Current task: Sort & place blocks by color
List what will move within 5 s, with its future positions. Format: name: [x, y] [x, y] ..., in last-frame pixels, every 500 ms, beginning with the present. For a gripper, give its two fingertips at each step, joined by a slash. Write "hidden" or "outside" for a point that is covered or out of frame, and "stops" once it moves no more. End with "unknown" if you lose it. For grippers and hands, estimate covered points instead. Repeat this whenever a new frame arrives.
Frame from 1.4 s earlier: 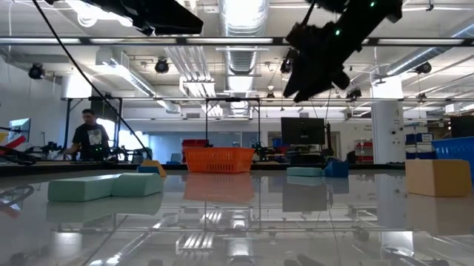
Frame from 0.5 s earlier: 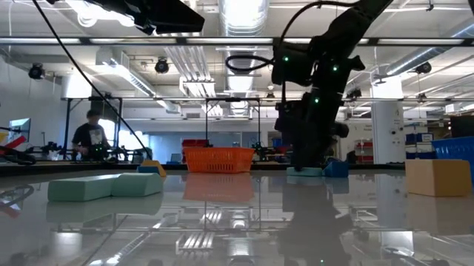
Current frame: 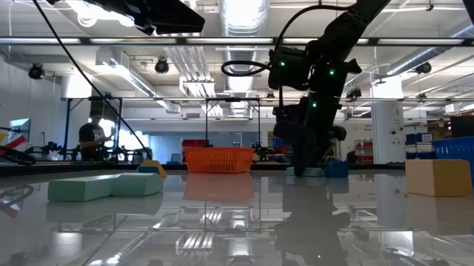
flat mint green block: [304, 171] [291, 115] [278, 59] [265, 2] [265, 1] [266, 1] [266, 2] [255, 35] [135, 60] hidden hidden
robot's left gripper: [199, 26]/[202, 21] [200, 28]/[203, 21] [210, 34]/[213, 24] [235, 15]/outside [263, 0]/outside outside [267, 2]/outside [266, 42]/[271, 33] [129, 88]/[131, 82] outside outside
robot's right gripper: [299, 170]/[306, 168] [283, 151]/[287, 151] [248, 50]/[250, 55] outside outside outside outside outside [293, 7]/[293, 22] stops

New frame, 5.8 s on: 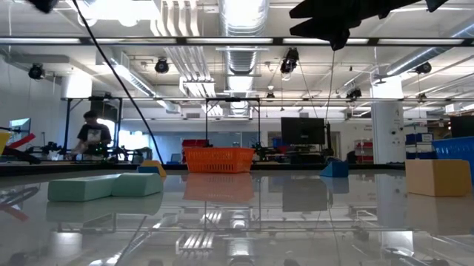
yellow-orange triangular block: [153, 169] [153, 169] [153, 169] [153, 169] [153, 169] [153, 169] [154, 169] [187, 131] [232, 52] [241, 13] hidden
robot's left gripper: outside [96, 101]/[103, 98] [139, 141]/[149, 142] [143, 157]/[154, 159] [143, 157]/[156, 159] [140, 163]/[157, 166] [146, 166]/[156, 168] [169, 149]/[176, 149] [231, 32]/[236, 21] [232, 0]/outside outside
robot's right gripper: [293, 14]/[293, 28] [337, 22]/[327, 38] [349, 10]/[335, 28] [349, 10]/[335, 28] [349, 10]/[335, 28] [349, 10]/[335, 28] [349, 10]/[335, 28] [345, 2]/[330, 20] outside/[290, 2] outside outside

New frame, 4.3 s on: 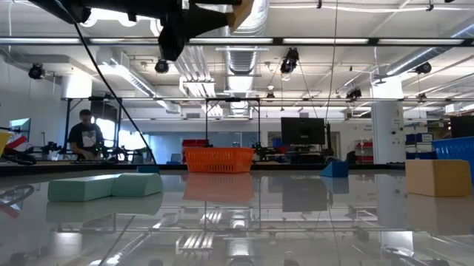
yellow-orange triangular block: [241, 13] hidden hidden hidden hidden hidden hidden [424, 78] hidden hidden hidden
robot's left gripper: [233, 15]/[237, 1] outside outside outside outside outside outside [236, 11]/outside [234, 9]/outside [235, 15]/outside [226, 6]/outside
robot's right gripper: outside outside outside outside outside outside outside [403, 78]/[401, 82] outside [448, 108]/[448, 110] [335, 106]/[349, 109]

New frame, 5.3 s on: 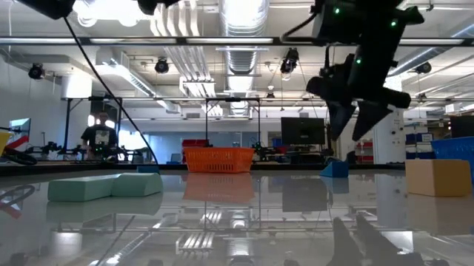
blue triangular block: [335, 169] [335, 169] [335, 170] [320, 159] [300, 143] hidden hidden hidden hidden hidden hidden
robot's left gripper: outside outside outside outside outside outside outside outside outside [181, 14]/outside [181, 14]/outside
robot's right gripper: [334, 135]/[352, 136] [320, 163]/[345, 164] [322, 169]/[342, 169] [326, 167]/[335, 167] [263, 121]/[271, 123] [231, 125]/[238, 125] [226, 131]/[234, 130] [231, 124]/[240, 123] [254, 86]/[263, 88] [275, 67]/[279, 73] [301, 68]/[298, 80]

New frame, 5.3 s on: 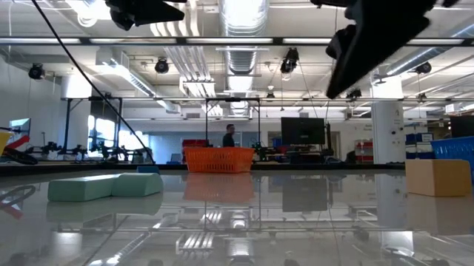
yellow-orange cube: [438, 178] [438, 178] [438, 178] [438, 178] [437, 177] [430, 117] [471, 85] hidden hidden hidden hidden
robot's left gripper: [182, 13]/outside [182, 14]/outside [181, 14]/outside [181, 14]/outside [181, 14]/[185, 0] [181, 14]/[185, 0] [181, 15]/[185, 0] [181, 15]/[185, 0] [181, 15]/[185, 0] [181, 16]/[184, 2] [178, 54]/[183, 42]
robot's right gripper: [341, 85]/[333, 93] [426, 114]/[397, 119] [456, 141]/[414, 140] [464, 182]/[420, 171] [440, 175]/[421, 171] [430, 113]/[415, 115] outside/[473, 82] outside outside [397, 82]/[408, 89] [301, 21]/[304, 29]

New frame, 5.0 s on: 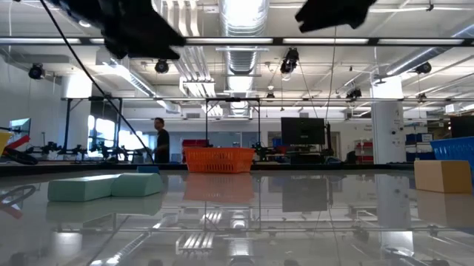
small blue block: [148, 172] [148, 172] [148, 172] [148, 172] [149, 172] [151, 172] [151, 172] [151, 172] [167, 156] [200, 129] [211, 123]
robot's left gripper: [178, 54]/[183, 42] [142, 145]/[150, 150] [140, 163]/[149, 169] [145, 174]/[152, 177] [149, 173]/[151, 174] [147, 140]/[143, 142] [160, 150]/[135, 157] [162, 172]/[135, 179] [159, 172]/[147, 176] [216, 112]/[215, 114] [207, 123]/[211, 124]
robot's right gripper: [301, 21]/[304, 29] [293, 3]/[291, 14] [297, 19]/[295, 28] [297, 19]/[295, 28] [297, 19]/[295, 29] [298, 21]/[296, 30] [298, 22]/[296, 31] [299, 24]/[297, 33] [299, 24]/[297, 33] [302, 31]/[300, 39] [304, 33]/[301, 41]

